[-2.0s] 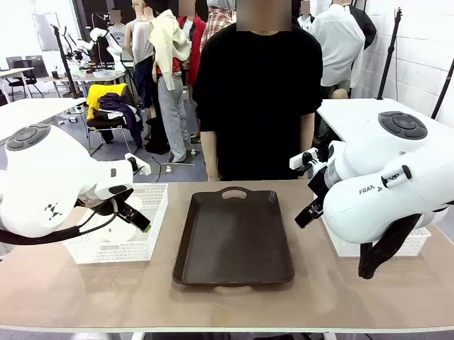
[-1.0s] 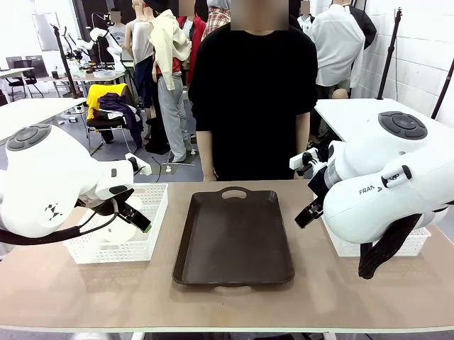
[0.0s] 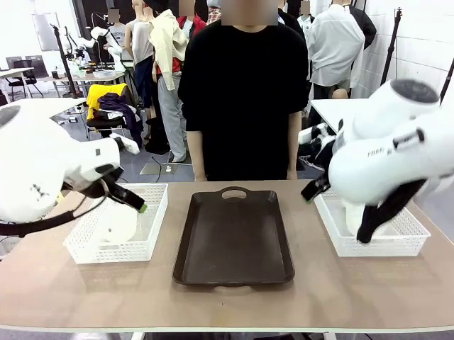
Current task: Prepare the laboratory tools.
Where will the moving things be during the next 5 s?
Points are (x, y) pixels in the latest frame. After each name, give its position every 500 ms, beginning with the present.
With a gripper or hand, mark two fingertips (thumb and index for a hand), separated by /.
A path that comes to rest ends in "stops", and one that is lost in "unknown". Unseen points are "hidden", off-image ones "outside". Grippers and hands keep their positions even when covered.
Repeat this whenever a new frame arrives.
hand on the left: (206, 184)/(202, 195) (201, 185)/(197, 196) (197, 186)/(194, 197) (196, 187)/(192, 197) (202, 186)/(198, 197) (208, 185)/(204, 196) (214, 185)/(210, 195) stops
hand on the right: (287, 179)/(289, 191) (284, 180)/(286, 192) (280, 181)/(282, 193) (278, 182)/(281, 193) (284, 181)/(286, 192) (289, 179)/(291, 191) (297, 175)/(300, 186) (313, 160)/(324, 166) (330, 145)/(347, 147) (323, 149)/(340, 166) (320, 150)/(338, 173)
robot's left gripper: (143, 208)/(119, 198) (124, 168)/(106, 174) (96, 146)/(92, 165) (109, 167)/(106, 188) (107, 168)/(104, 189) (91, 160)/(99, 188) (69, 151)/(84, 183) stops
robot's right gripper: (331, 183)/(307, 197) (324, 168)/(306, 168) (340, 180)/(333, 162) (335, 179)/(329, 155) (336, 179)/(329, 155) (352, 174)/(348, 146) (369, 164)/(370, 133) (373, 162)/(376, 130) stops

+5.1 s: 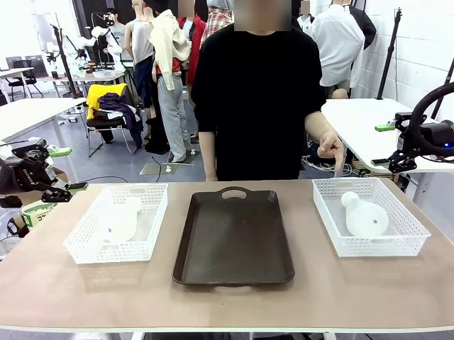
hand on the right: (320, 150)/(337, 175) (317, 148)/(335, 171) (315, 147)/(331, 168) (314, 147)/(329, 167) (314, 149)/(329, 168) (312, 151)/(327, 168) (311, 149)/(325, 167) (305, 162)/(313, 170) (301, 178)/(305, 189) stops
robot's right gripper: (373, 162)/(376, 130) (383, 153)/(379, 125) (373, 136)/(351, 129) (368, 167)/(340, 171) (369, 187)/(340, 189) (364, 192)/(335, 192) (367, 196)/(338, 195) (368, 199)/(339, 198) (368, 200)/(341, 200) (361, 205)/(345, 205) (361, 205)/(345, 205)

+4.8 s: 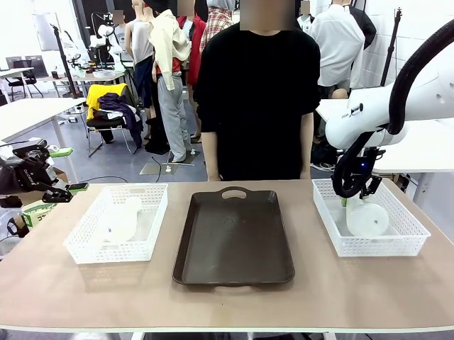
translucent white conical flask: (366, 215) (366, 215) (366, 215) (366, 215) (368, 213) (391, 187) (398, 184) (397, 186) (397, 186) (397, 186) (376, 179)
hand on the left: (221, 185)/(216, 195) (221, 185)/(216, 195) (221, 184)/(216, 195) (221, 184)/(216, 195) (222, 182)/(217, 193) (227, 179)/(221, 188) (237, 154)/(223, 154) (234, 157)/(221, 166) (235, 162)/(224, 177) (235, 164)/(223, 180) (233, 165)/(220, 180)
robot's right gripper: (361, 205)/(345, 205) (361, 205)/(345, 205) (361, 205)/(345, 205) (361, 205)/(345, 205) (362, 203)/(346, 203) (383, 177)/(366, 178) stops

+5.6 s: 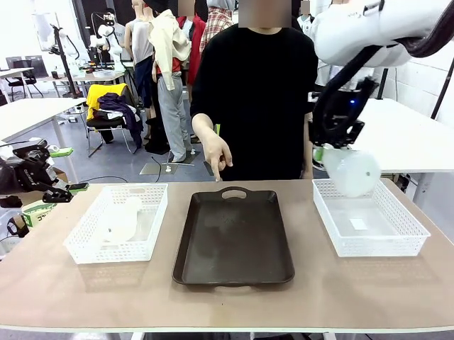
translucent white conical flask: (351, 171) (307, 195) (262, 220) (255, 222) stops
hand on the left: (231, 165)/(218, 180) (211, 153)/(196, 147) (192, 141)/(174, 114) (209, 115)/(184, 82) (208, 118)/(179, 86) (208, 123)/(182, 91) (204, 130)/(182, 97) (190, 143)/(168, 111) (203, 139)/(173, 123) (181, 129)/(191, 159) (193, 158)/(167, 169)
robot's right gripper: (334, 159)/(317, 159) (279, 175)/(263, 178) (250, 205)/(235, 208) (242, 208)/(227, 209) stops

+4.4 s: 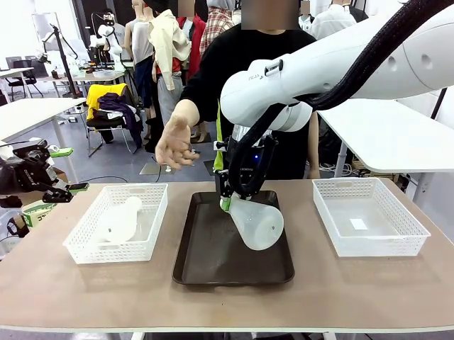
translucent white conical flask: (255, 222) (255, 222) (255, 222) (248, 214) (241, 206) (229, 197) (219, 191) (219, 191) (221, 188) (221, 182) (217, 186)
hand on the left: (177, 122)/(197, 156) (194, 157)/(167, 171) (192, 162)/(169, 159) (195, 169)/(180, 172) (199, 176)/(191, 185) (199, 182)/(195, 193) (196, 186)/(193, 196) stops
hand on the right: (307, 178)/(311, 189) (309, 178)/(312, 189) (307, 178)/(311, 189) (301, 178)/(304, 189) (295, 178)/(298, 189) (288, 180)/(291, 191) (283, 182)/(285, 193) (280, 183)/(283, 194) stops
robot's right gripper: (242, 207)/(226, 208) (242, 207)/(226, 208) (242, 207)/(226, 208) (242, 207)/(226, 208) (228, 193)/(216, 194) (214, 178)/(206, 177) (208, 169)/(199, 168) (209, 170)/(199, 169) (209, 169)/(201, 170) (212, 152)/(209, 153) (211, 161)/(212, 165)

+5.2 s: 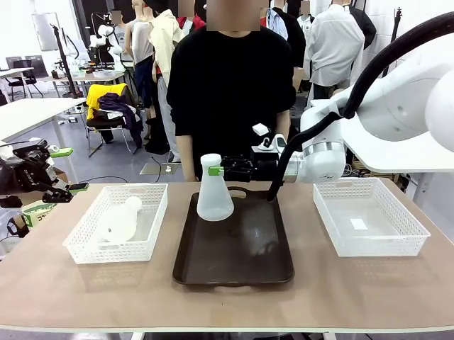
translucent white conical flask: (215, 191) (216, 196) (217, 201) stops
hand on the left: (195, 187)/(192, 198) (195, 187)/(192, 197) (196, 186)/(192, 197) (196, 186)/(192, 197) (196, 186)/(192, 196) (195, 186)/(191, 197) (194, 187)/(190, 197) (193, 185)/(190, 196) (199, 178)/(194, 189) (210, 168)/(203, 180) (220, 158)/(211, 171)
hand on the right: (277, 181)/(279, 193) (277, 181)/(279, 193) (277, 181)/(279, 193) (277, 181)/(279, 193) (277, 181)/(279, 193) (276, 181)/(278, 193) (276, 181)/(278, 193) (276, 181)/(278, 193) (281, 181)/(283, 192) (288, 180)/(291, 191) (296, 179)/(298, 191)
robot's right gripper: (209, 164)/(210, 170) (207, 176)/(207, 182) (209, 179)/(209, 185) (215, 177)/(215, 189) (224, 177)/(221, 191) (224, 178)/(221, 192) (225, 178)/(222, 192) (225, 177)/(222, 192) (258, 156)/(254, 170) (328, 143)/(317, 155) (345, 147)/(333, 155)

